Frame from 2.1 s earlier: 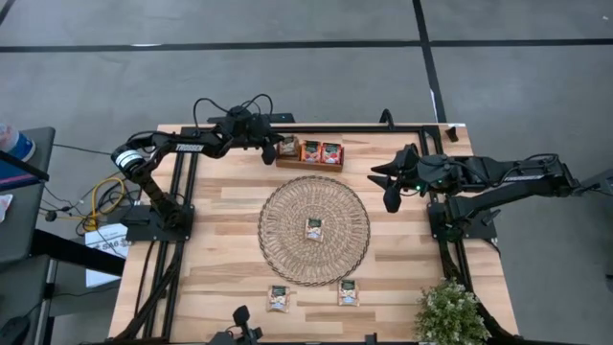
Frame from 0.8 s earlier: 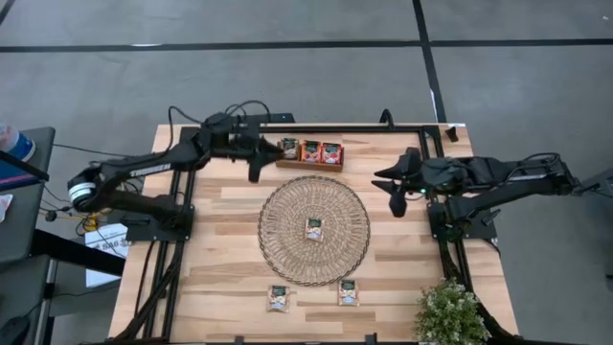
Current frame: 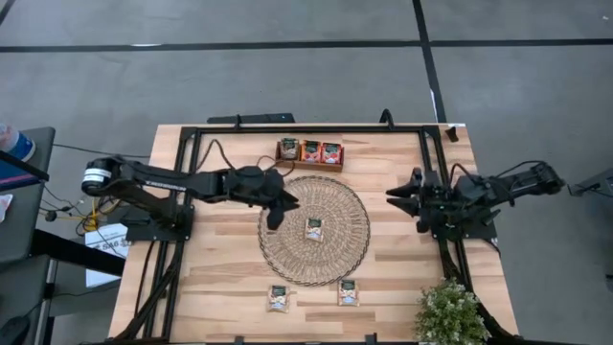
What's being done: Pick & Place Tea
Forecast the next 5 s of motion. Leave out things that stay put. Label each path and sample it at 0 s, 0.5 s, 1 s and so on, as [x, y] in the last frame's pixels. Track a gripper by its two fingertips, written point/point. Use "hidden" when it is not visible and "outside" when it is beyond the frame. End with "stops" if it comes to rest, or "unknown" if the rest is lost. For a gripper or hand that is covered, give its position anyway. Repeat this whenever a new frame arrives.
robot's left gripper: [299, 200]/[300, 205] [309, 208]/[311, 213] [314, 206]/[315, 211] [315, 210]/[316, 215] [316, 204]/[317, 212] [318, 209]/[320, 221] [317, 211]/[318, 226] stops
robot's right gripper: [386, 199]/[386, 193] [394, 201]/[393, 194] [394, 202]/[392, 195] [390, 215]/[387, 208] stops

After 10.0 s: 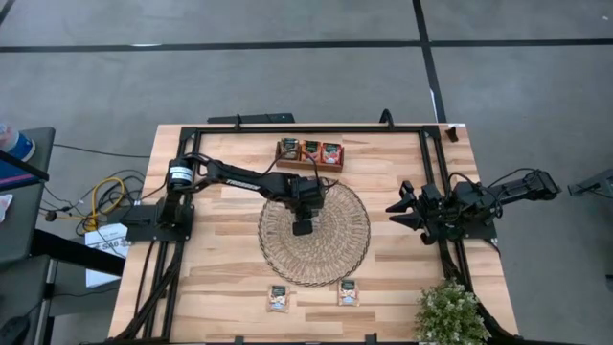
green and beige tea packet: [311, 218] [310, 216] hidden hidden hidden hidden hidden hidden hidden [290, 150] [290, 150]
robot's left gripper: [309, 213]/[309, 216] [309, 213]/[309, 213] [309, 196]/[309, 196] [291, 148]/[291, 148] [286, 138]/[286, 138] [289, 144]/[289, 144] [289, 140]/[289, 140] [288, 140]/[288, 140] [288, 145]/[288, 145] [289, 148]/[289, 148] [283, 139]/[284, 145]

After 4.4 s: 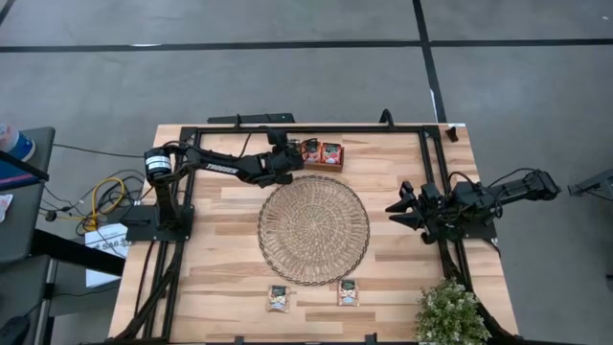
robot's left gripper: [289, 147]/[289, 147] [285, 142]/[286, 147] [283, 128]/[284, 135] [277, 199]/[280, 209] [270, 262]/[272, 272] [272, 274]/[273, 284] [275, 281]/[276, 291] [278, 281]/[280, 291] [277, 282]/[279, 292] [275, 286]/[276, 288] [274, 286]/[274, 286]

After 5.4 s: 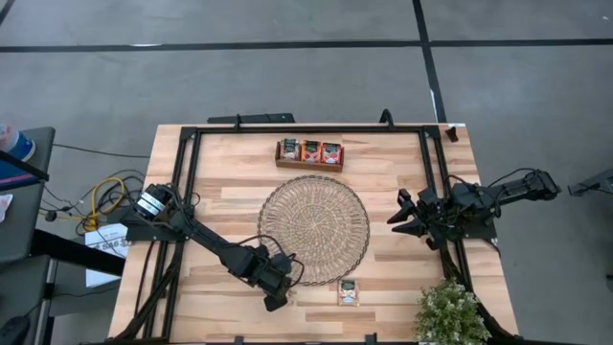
robot's left gripper: [274, 287]/[274, 287] [274, 286]/[275, 289] [272, 287]/[274, 295] [275, 284]/[276, 292] [280, 284]/[280, 293] [279, 282]/[278, 291] [275, 280]/[275, 289] [266, 271]/[267, 279] [260, 272]/[261, 280] [256, 270]/[257, 278] [262, 272]/[263, 281]

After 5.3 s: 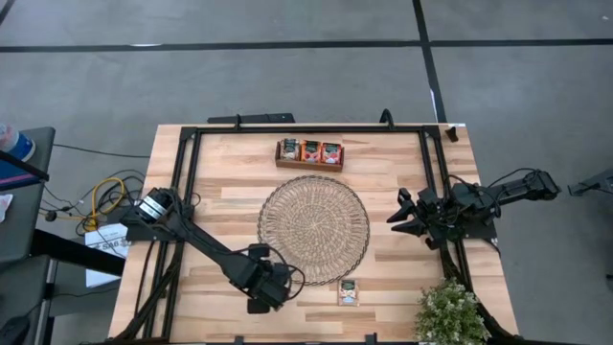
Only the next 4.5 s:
robot's left gripper: [265, 274]/[265, 283] [263, 274]/[262, 283] [262, 279]/[261, 286] [261, 281]/[261, 283] [254, 272]/[254, 273] [265, 243]/[265, 243] [278, 179]/[278, 179] [291, 132]/[291, 132] [292, 129]/[292, 129] [288, 138]/[288, 138]

